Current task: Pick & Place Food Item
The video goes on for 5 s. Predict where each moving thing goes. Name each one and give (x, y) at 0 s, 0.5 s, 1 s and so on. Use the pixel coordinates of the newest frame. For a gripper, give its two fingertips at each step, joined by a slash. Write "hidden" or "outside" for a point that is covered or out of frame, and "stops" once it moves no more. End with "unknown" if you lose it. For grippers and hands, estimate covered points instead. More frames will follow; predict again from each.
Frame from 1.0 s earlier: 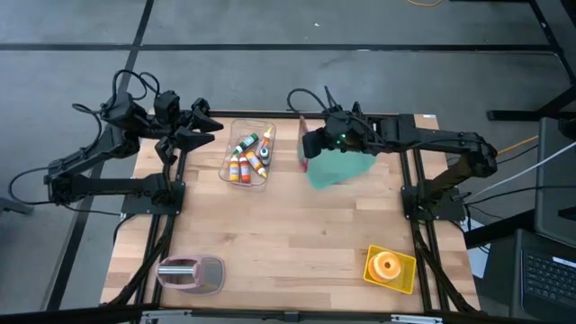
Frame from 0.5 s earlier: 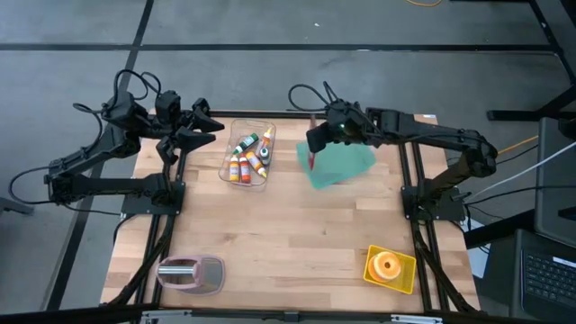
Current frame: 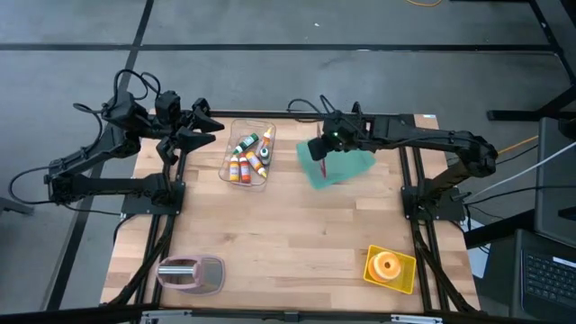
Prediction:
red food packet: (321, 151) (326, 152) (330, 154) (335, 155) stops
robot's left gripper: (223, 127)/(216, 137) (229, 128)/(223, 137) (234, 128)/(228, 137) (241, 129)/(235, 137) (244, 125)/(239, 133) (196, 89)/(189, 103) (192, 102)/(188, 115) (170, 105)/(164, 116) (148, 153)/(138, 165) (166, 167)/(159, 177) (191, 170)/(187, 179)
robot's right gripper: (320, 139)/(320, 139) (318, 150)/(318, 150) (328, 147)/(328, 147) (328, 159)/(328, 159) (323, 160)/(332, 157) (305, 119)/(308, 112) (323, 145)/(321, 134) (316, 172)/(315, 163) (335, 184)/(331, 175) (364, 177)/(361, 170) (369, 186)/(366, 180)

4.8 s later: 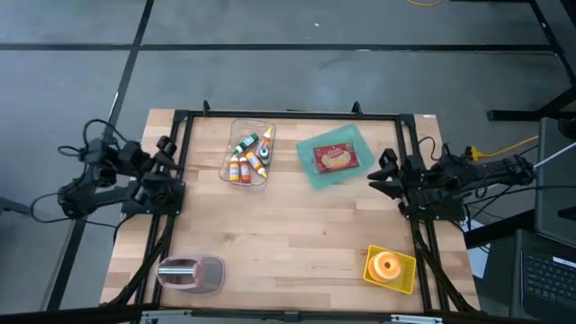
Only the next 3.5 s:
robot's left gripper: (184, 170)/(178, 180) (211, 168)/(208, 176) (228, 171)/(227, 178) (230, 172)/(229, 180) stops
robot's right gripper: (369, 183)/(366, 177) (367, 189)/(365, 184) (361, 199)/(359, 192) (361, 208)/(358, 199) stops

